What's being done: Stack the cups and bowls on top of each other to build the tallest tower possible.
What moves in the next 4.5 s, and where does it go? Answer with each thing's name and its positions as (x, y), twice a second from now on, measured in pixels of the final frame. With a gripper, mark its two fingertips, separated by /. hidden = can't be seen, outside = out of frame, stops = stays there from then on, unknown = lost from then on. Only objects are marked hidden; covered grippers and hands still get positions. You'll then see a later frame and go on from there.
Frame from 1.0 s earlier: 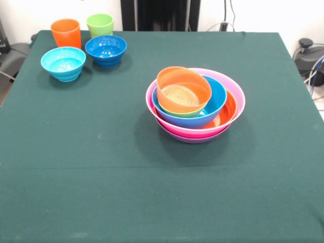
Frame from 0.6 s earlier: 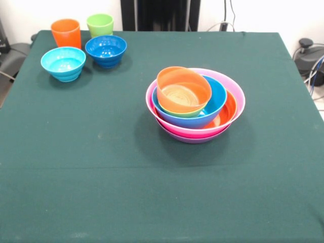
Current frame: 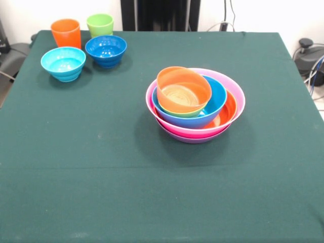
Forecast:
gripper: outside (107, 5)/(97, 5) (112, 16)/(102, 17) (115, 22)/(105, 24) (116, 27)/(106, 29) (116, 28)/(106, 31) (118, 29)/(108, 32) (120, 30)/(110, 35) (120, 33)/(109, 37) (119, 34)/(109, 38)

